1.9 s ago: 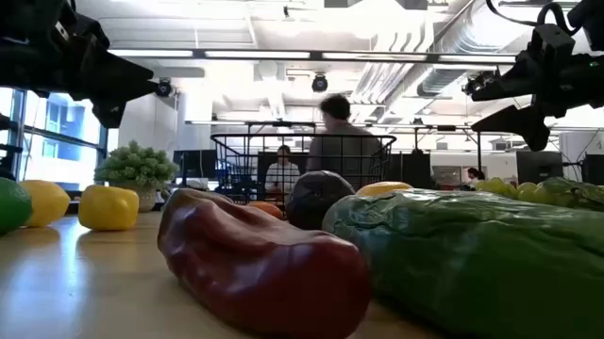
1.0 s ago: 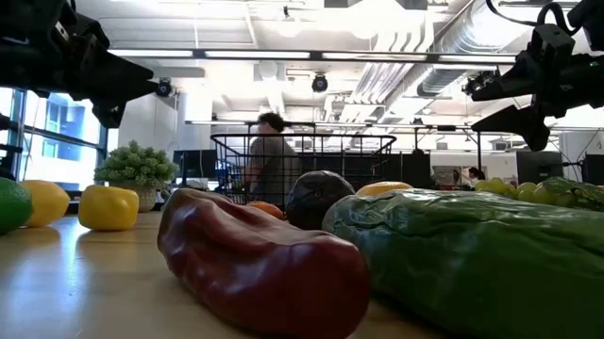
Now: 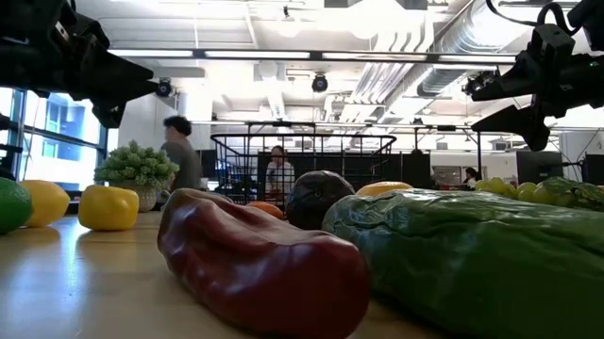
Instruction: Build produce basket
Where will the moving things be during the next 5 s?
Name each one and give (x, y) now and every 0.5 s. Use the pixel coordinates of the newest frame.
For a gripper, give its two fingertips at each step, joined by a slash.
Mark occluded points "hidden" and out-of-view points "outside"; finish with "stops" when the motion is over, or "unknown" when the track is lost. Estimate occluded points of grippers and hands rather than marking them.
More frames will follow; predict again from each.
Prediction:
robot's left gripper: (162, 89)/(158, 81) (162, 89)/(158, 81) (164, 89)/(161, 81) (164, 88)/(162, 80) (164, 88)/(162, 79) (165, 89)/(161, 69) (158, 35)/(143, 6) outside (182, 51)/(157, 30) (172, 105)/(137, 93) (160, 160)/(121, 157)

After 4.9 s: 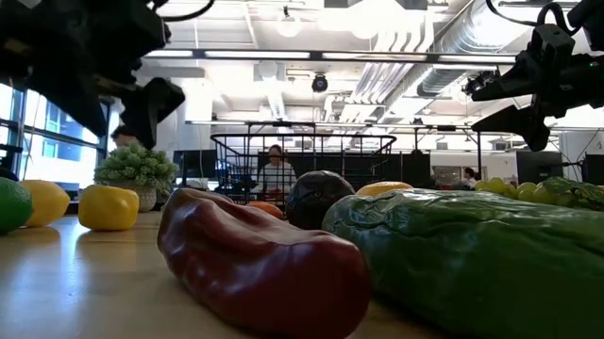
yellow bell pepper: (109, 207) (109, 207) (109, 207) (109, 208) (117, 197) (169, 161) (236, 101) (269, 68) (272, 76) (274, 103) (274, 126)
robot's left gripper: (161, 152)/(122, 146) (151, 186)/(113, 188) (138, 207)/(97, 212) (132, 214)/(99, 219) (123, 214)/(105, 216) (180, 172)/(168, 174) (246, 105)/(241, 105) (268, 73)/(269, 73) (262, 79)/(266, 78) (268, 111)/(273, 111) (259, 127)/(264, 127)

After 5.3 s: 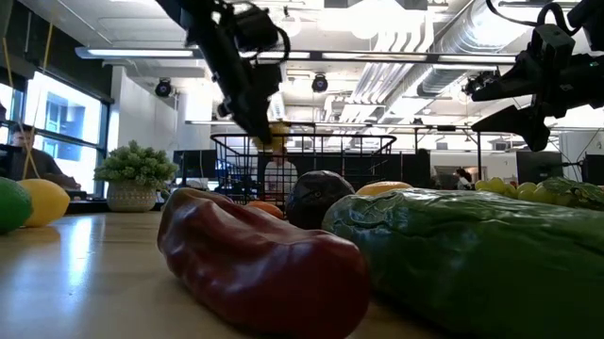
yellow bell pepper: (271, 137) (264, 176) (254, 198) stops
robot's left gripper: (263, 141)/(267, 142) (259, 155)/(266, 157) (258, 142)/(267, 145) (271, 89)/(280, 85) (253, 56)/(263, 45) (237, 35)/(246, 21) (229, 35)/(239, 21) (229, 35)/(239, 21) (227, 35)/(236, 22) (202, 31)/(207, 16) (184, 50)/(188, 34)
robot's right gripper: (471, 102)/(471, 128) (471, 102)/(471, 127) (471, 102)/(471, 128) (470, 102)/(471, 128) (470, 101)/(471, 128) (470, 100)/(472, 129) (473, 112)/(477, 140) (485, 116)/(491, 144) (496, 98)/(510, 123) (519, 119)/(538, 137) (537, 141)/(560, 153)

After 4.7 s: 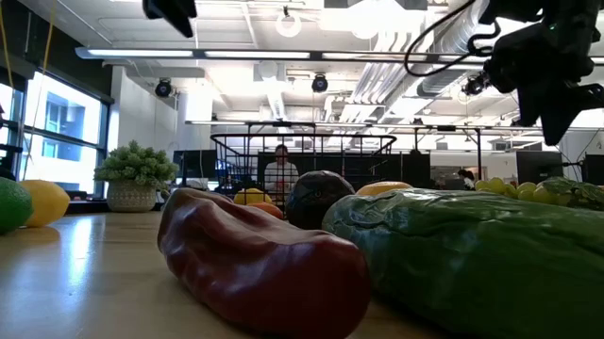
orange mango: hidden hidden hidden hidden hidden (569, 173) (517, 143) (431, 93) (375, 75) (352, 109) (342, 153)
robot's left gripper: (191, 39)/(195, 24) (179, 59)/(183, 45) (178, 59)/(181, 44) (178, 59)/(180, 44) (178, 59)/(178, 45) (178, 59)/(178, 45) (179, 60)/(180, 46) (184, 59)/(190, 46) (201, 56)/(211, 45) stops
robot's right gripper: (526, 129)/(548, 144) (544, 151)/(563, 161) (570, 177)/(589, 178) (583, 199)/outside (596, 212)/outside (586, 193)/(597, 189) (516, 139)/(530, 140) (421, 83)/(432, 88) (365, 60)/(373, 68) (345, 107)/(353, 112) (335, 152)/(342, 155)

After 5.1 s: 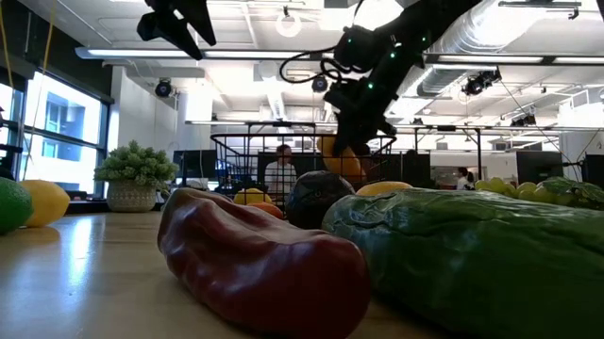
orange mango: (341, 159) (345, 167) hidden (291, 203) stops
yellow lemon: (39, 203) (39, 203) (39, 203) (39, 203) (39, 203) (39, 203) (39, 203) (39, 203) (39, 203) (39, 200) (120, 159)
robot's left gripper: (202, 59)/(214, 48) (201, 59)/(214, 48) (202, 58)/(212, 46) (190, 66)/(200, 55) (152, 74)/(169, 63) (100, 82)/(127, 75) (48, 139)/(81, 139) (41, 171)/(78, 171) (30, 201)/(69, 203) (31, 210)/(55, 213) (130, 164)/(149, 161)
robot's right gripper: (335, 156)/(343, 158) (339, 162)/(350, 165) (339, 162)/(354, 166) (339, 145)/(355, 150) (345, 119)/(360, 126) (349, 118)/(363, 124) stops

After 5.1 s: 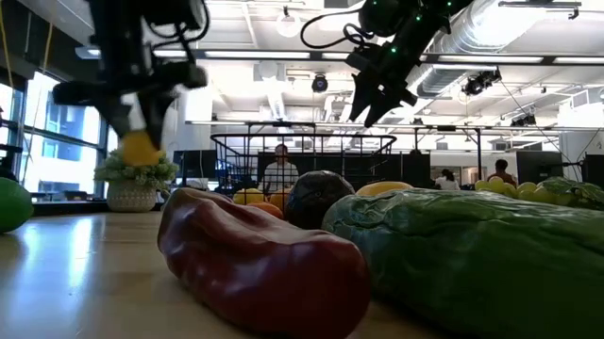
yellow lemon: (141, 149) (211, 93) (254, 104) (267, 131) (273, 162) (278, 193) (279, 200) stops
robot's left gripper: (147, 150)/(164, 148) (209, 97)/(221, 93) (253, 102)/(262, 99) (268, 141)/(277, 140) (258, 157)/(270, 158) (262, 133)/(273, 132) (255, 98)/(262, 95) (216, 94)/(222, 86) (199, 118)/(205, 107) (191, 127)/(197, 117) (193, 126)/(197, 114)
robot's right gripper: (352, 120)/(365, 126) (352, 120)/(367, 127) (354, 121)/(372, 130) (361, 126)/(380, 133) (368, 130)/(387, 136) (374, 131)/(395, 137) (402, 118)/(424, 122) (432, 123)/(455, 127) (466, 132)/(491, 137) (439, 119)/(471, 135) (521, 90)/(561, 112)

